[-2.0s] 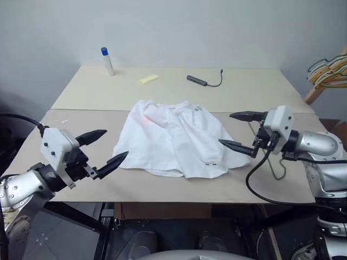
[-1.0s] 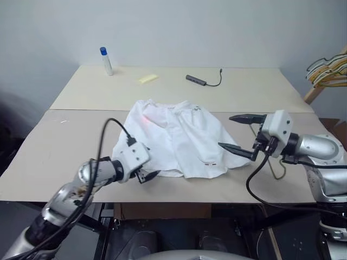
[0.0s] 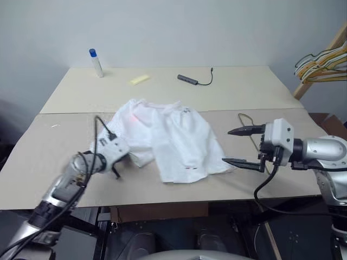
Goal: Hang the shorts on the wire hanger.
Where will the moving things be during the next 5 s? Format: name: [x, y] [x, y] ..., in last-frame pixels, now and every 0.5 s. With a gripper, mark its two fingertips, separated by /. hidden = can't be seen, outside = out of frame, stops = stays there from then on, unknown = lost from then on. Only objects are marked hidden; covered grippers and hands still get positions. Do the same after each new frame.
white shorts: [163, 141] [137, 146] [134, 146] [129, 148] [132, 147] [132, 147] [132, 147] [137, 145] [156, 140] [180, 140] [170, 142]
olive green wire hanger: [263, 140] [265, 141] [263, 140] [258, 137] [261, 139] [260, 139] [261, 139] [263, 140] [259, 139] [242, 132] [245, 134]
left gripper: [126, 151]/[130, 154] [89, 149]/[97, 157] [111, 133]/[121, 157] [119, 138]/[130, 161] [112, 140]/[124, 164] [110, 139]/[124, 163] [111, 138]/[124, 161] [112, 137]/[126, 161] [124, 136]/[135, 160] [139, 135]/[147, 159] [143, 145]/[151, 168]
right gripper: [227, 133]/[222, 159] [227, 138]/[222, 164] [214, 136]/[210, 162] [178, 120]/[179, 139] [171, 126]/[175, 144] [179, 127]/[184, 145] [172, 130]/[177, 144] [176, 127]/[178, 134] [197, 121]/[197, 125] [217, 131]/[216, 135] [196, 131]/[195, 134]

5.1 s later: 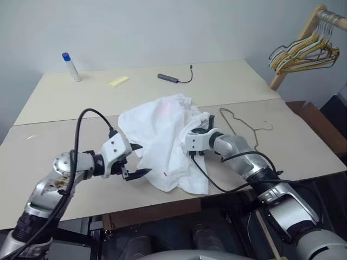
white shorts: [168, 142] [169, 142] [169, 142] [165, 141] [156, 135] [154, 138] [154, 139] [154, 140] [157, 140] [157, 142] [157, 143]
left gripper: [143, 147]/[152, 170] [140, 152]/[150, 168] [152, 159]/[157, 164] [142, 150]/[143, 151] [117, 128]/[117, 129] [118, 130]/[121, 137] [118, 131]/[126, 145] [120, 132]/[131, 152] [127, 139]/[137, 161] [141, 158]/[149, 177] [140, 174]/[145, 178]
right gripper: [191, 131]/[191, 134] [195, 131]/[194, 134] [194, 131]/[194, 134] [195, 135]/[195, 138] [189, 144]/[190, 146] [184, 138]/[186, 145] [186, 128]/[189, 141] [188, 122]/[192, 137] [196, 132]/[196, 135] [202, 132]/[202, 136] [202, 133]/[202, 136]

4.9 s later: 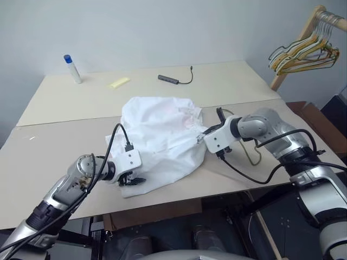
white shorts: [157, 143] [156, 141] [155, 138] [159, 136] [173, 105] [191, 67] [178, 91] [167, 114] [166, 116] [165, 116] [165, 129]
olive green wire hanger: [246, 135] [246, 135] [247, 135] [248, 135] [249, 134] [249, 133] [243, 131] [238, 130] [237, 130] [237, 130] [239, 131]
left gripper: [139, 171]/[146, 180] [130, 154]/[132, 156] [117, 128]/[117, 130] [118, 116]/[118, 118] [125, 112]/[125, 114] outside outside [116, 90]/[127, 101] [133, 127]/[141, 148] [132, 142]/[142, 153] [117, 141]/[119, 145]
right gripper: [202, 133]/[202, 136] [205, 131]/[205, 134] [209, 127]/[209, 132] [206, 122]/[206, 127] [196, 101]/[196, 105] outside outside [190, 56]/[189, 64] [189, 60]/[188, 68] [187, 60]/[185, 68] [200, 101]/[200, 107]

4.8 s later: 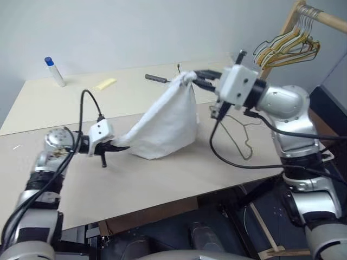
white shorts: [165, 121] [165, 140] [146, 43] [155, 86] [158, 117] [159, 141] [160, 161] [157, 166] [154, 168] [153, 169] [146, 172]
olive green wire hanger: [237, 130] [242, 133] [252, 134] [244, 132] [242, 132] [245, 134] [249, 136] [251, 136] [250, 131] [253, 117] [231, 107]
left gripper: [128, 145]/[131, 147] [99, 135]/[100, 141] outside [117, 88]/[118, 92] [118, 117]/[118, 123] [119, 166]/[117, 174] [119, 203]/[114, 220] [111, 149]/[112, 169] [130, 121]/[134, 140] [152, 112]/[157, 129] [164, 101]/[171, 114]
right gripper: [191, 72]/[190, 79] [214, 144]/[214, 149] [190, 8]/[190, 13] [199, 75]/[199, 80] [205, 120]/[205, 125] [209, 150]/[211, 157] [216, 172]/[219, 187] [246, 161]/[250, 169] [257, 152]/[261, 156] [258, 145]/[261, 149] [254, 116]/[255, 120]

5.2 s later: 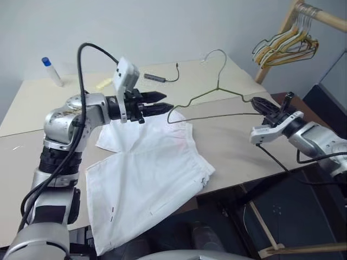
white shorts: [142, 174] [141, 176] [139, 176] [139, 176] [140, 176] [144, 173] [152, 170] [152, 169] [153, 169] [155, 169] [156, 167]
olive green wire hanger: [216, 103] [203, 104] [202, 102] [201, 99] [190, 103] [188, 118] [196, 124] [225, 135] [253, 146] [242, 146] [234, 141]
left gripper: [167, 96]/[174, 106] [176, 113]/[181, 124] [173, 114]/[175, 123] [171, 121]/[172, 125] [160, 125]/[160, 128] [154, 135]/[155, 137] [157, 136]/[158, 141] [152, 129]/[156, 143] [147, 122]/[155, 146] [151, 126]/[157, 151] [151, 125]/[157, 150]
right gripper: [252, 99]/[252, 102] [239, 96]/[239, 100] [239, 94]/[239, 98] [238, 91]/[238, 95] [235, 102]/[230, 114] [232, 119]/[227, 139] [222, 134]/[220, 143] [239, 157]/[239, 162] [256, 180]/[258, 181] [244, 180]/[244, 181] [240, 174]/[240, 175]

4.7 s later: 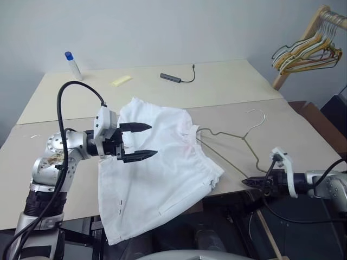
white shorts: [154, 168] [158, 166] [161, 163] [160, 164] [154, 169] [153, 168] [152, 167] [152, 166] [152, 166] [164, 165] [171, 165]
olive green wire hanger: [237, 147] [232, 137] [227, 126] [208, 119] [179, 118] [175, 119] [174, 116] [172, 113] [172, 111] [167, 122] [164, 126]
left gripper: [152, 127]/[158, 152] [151, 123]/[157, 148] [150, 120]/[156, 145] [149, 104]/[155, 130] [150, 95]/[152, 123] [151, 118]/[150, 136] [146, 125]/[147, 130] [144, 127]/[145, 131] [145, 128]/[146, 132] [141, 135]/[142, 140] [139, 138]/[140, 142]
right gripper: [241, 181]/[242, 183] [239, 169]/[239, 171] [236, 157]/[236, 159] [225, 143]/[225, 145] [209, 133]/[208, 135] [206, 133]/[205, 135] [218, 128]/[213, 135] [225, 133]/[218, 144] [200, 157]/[198, 160] [211, 148]/[211, 150] [220, 141]/[220, 143]

